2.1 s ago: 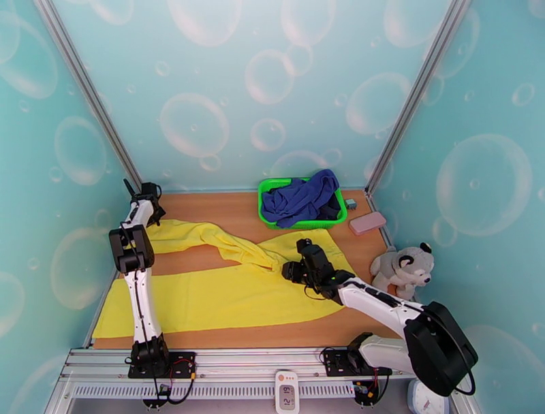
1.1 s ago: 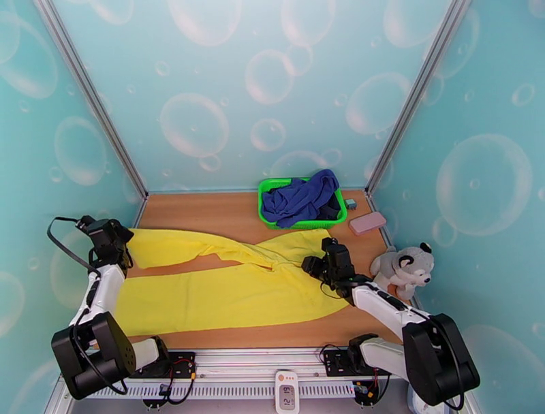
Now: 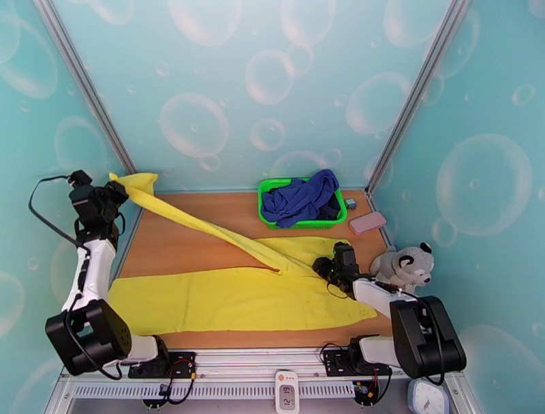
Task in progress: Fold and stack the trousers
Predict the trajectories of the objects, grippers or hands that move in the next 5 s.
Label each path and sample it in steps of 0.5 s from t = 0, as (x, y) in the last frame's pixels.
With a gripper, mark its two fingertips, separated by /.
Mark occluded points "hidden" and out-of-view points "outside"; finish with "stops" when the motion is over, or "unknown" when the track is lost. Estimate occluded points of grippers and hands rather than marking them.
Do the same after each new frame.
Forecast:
left gripper: (117, 184)/(119, 182) (148, 210)/(154, 206) (179, 237)/(186, 233) (197, 244)/(201, 241) (199, 232)/(202, 229) (192, 227)/(197, 223) (183, 229)/(189, 224) (175, 231)/(182, 224) (176, 231)/(182, 226) (178, 232)/(182, 228) (178, 258)/(181, 256)
right gripper: (315, 271)/(316, 267) (305, 263)/(306, 259) (299, 259)/(300, 256) (299, 259)/(300, 256) (304, 259)/(305, 255) (299, 262)/(300, 257) (287, 266)/(288, 260) (275, 270)/(275, 263) (274, 271)/(274, 266) stops

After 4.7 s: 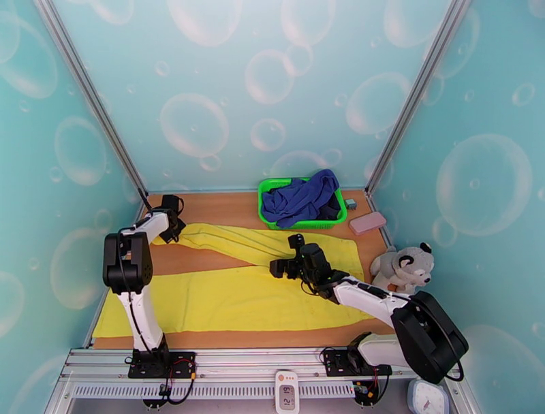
left gripper: (179, 232)/(182, 229) (177, 276)/(181, 273) (169, 273)/(174, 269) (158, 259)/(166, 253) (150, 251)/(155, 247) (142, 248)/(145, 245) (133, 258)/(140, 251) (134, 258)/(139, 253) (135, 231)/(138, 228) (142, 215)/(145, 213) (166, 238)/(174, 232)
right gripper: (273, 273)/(273, 269) (271, 271)/(271, 267) (271, 272)/(271, 268) (272, 273)/(272, 269) (272, 273)/(272, 269) (272, 273)/(272, 269) (269, 272)/(269, 268) (263, 270)/(263, 265) (261, 267)/(261, 263) (271, 263)/(272, 259) (285, 256)/(286, 252)

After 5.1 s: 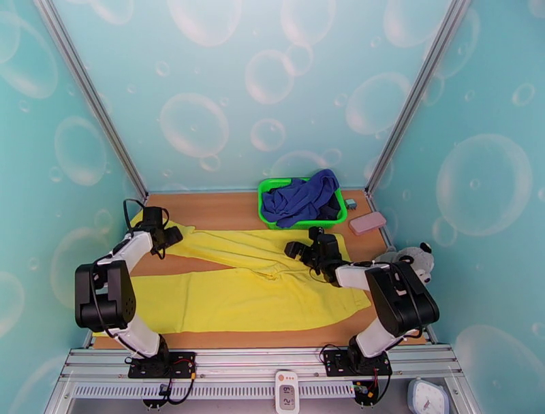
left gripper: (172, 244)/(181, 238) (181, 244)/(186, 240) (182, 251)/(186, 247) (178, 262)/(183, 258) (198, 268)/(202, 264) (219, 277)/(222, 271) (220, 282)/(223, 275) (212, 246)/(214, 239) (204, 253)/(207, 249) (188, 248)/(193, 243) (160, 224)/(168, 217)
right gripper: (288, 255)/(290, 250) (298, 254)/(300, 250) (305, 256)/(307, 252) (311, 259)/(313, 255) (303, 258)/(305, 254) (297, 253)/(299, 249) (300, 251)/(302, 245) (298, 256)/(301, 249) (290, 263)/(292, 259) (293, 262)/(295, 257) (301, 248)/(303, 241)

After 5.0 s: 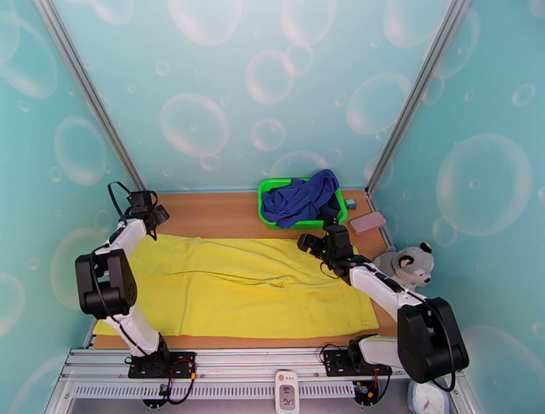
yellow trousers: (237, 287) (237, 287) (237, 287) (237, 287) (236, 288) (235, 288) (235, 287) (235, 286) (236, 282) (237, 276) (235, 269)
left gripper: (160, 224)/(168, 217) (146, 225)/(157, 218) (143, 234)/(152, 230) (143, 234)/(148, 232) (142, 226)/(145, 224) (141, 221)/(144, 218) (142, 221)/(145, 219) (139, 221)/(142, 219) (130, 220)/(134, 218) (121, 217)/(125, 214) (113, 210)/(116, 208)
right gripper: (301, 248)/(303, 241) (301, 257)/(304, 250) (301, 257)/(304, 250) (314, 257)/(318, 250) (321, 257)/(325, 250) (327, 254)/(330, 248) (336, 249)/(335, 245) (345, 244)/(342, 241) (353, 240)/(351, 237) (361, 234)/(360, 230) (367, 222)/(367, 218)

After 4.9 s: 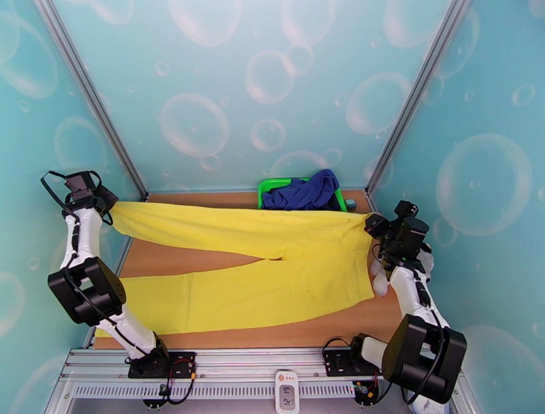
yellow trousers: (235, 267) (233, 273) (232, 275) (232, 278) (234, 280) (238, 283) stops
left gripper: (112, 204)/(116, 202) (116, 234)/(119, 232) (110, 246)/(113, 243) (106, 255)/(109, 252) (108, 263)/(111, 261) (113, 273)/(116, 271) (109, 278)/(118, 273) (194, 256)/(198, 250) (226, 297)/(227, 288) (213, 301)/(216, 292) (203, 311)/(209, 302)
right gripper: (368, 221)/(368, 217) (363, 223)/(363, 219) (363, 227)/(363, 223) (365, 231)/(365, 226) (367, 236)/(368, 232) (371, 244)/(372, 240) (370, 247)/(374, 238) (292, 253)/(293, 244) (265, 310)/(258, 303) (267, 310)/(260, 302) (267, 302)/(262, 296)

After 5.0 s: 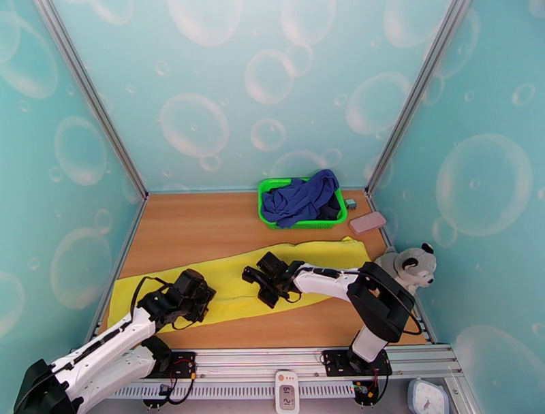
yellow trousers: (237, 285) (238, 285) (238, 286) (238, 286) (238, 287) (238, 288) (237, 289) (236, 289) (232, 288) (226, 286) (220, 285)
left gripper: (203, 311)/(209, 302) (205, 308)/(209, 303) (203, 310)/(206, 304) (200, 311)/(203, 306) (197, 315)/(201, 310) (195, 321)/(198, 316) (192, 324)/(196, 319) (213, 292)/(220, 285) (201, 280)/(206, 275) (192, 274)/(196, 269) (184, 271)/(189, 267)
right gripper: (267, 302)/(262, 296) (266, 299)/(262, 295) (265, 301)/(262, 296) (265, 302)/(262, 298) (266, 305)/(262, 301) (267, 308)/(263, 304) (272, 308)/(267, 300) (296, 271)/(296, 262) (299, 270)/(301, 262) (310, 272)/(313, 265) (326, 278)/(330, 270)

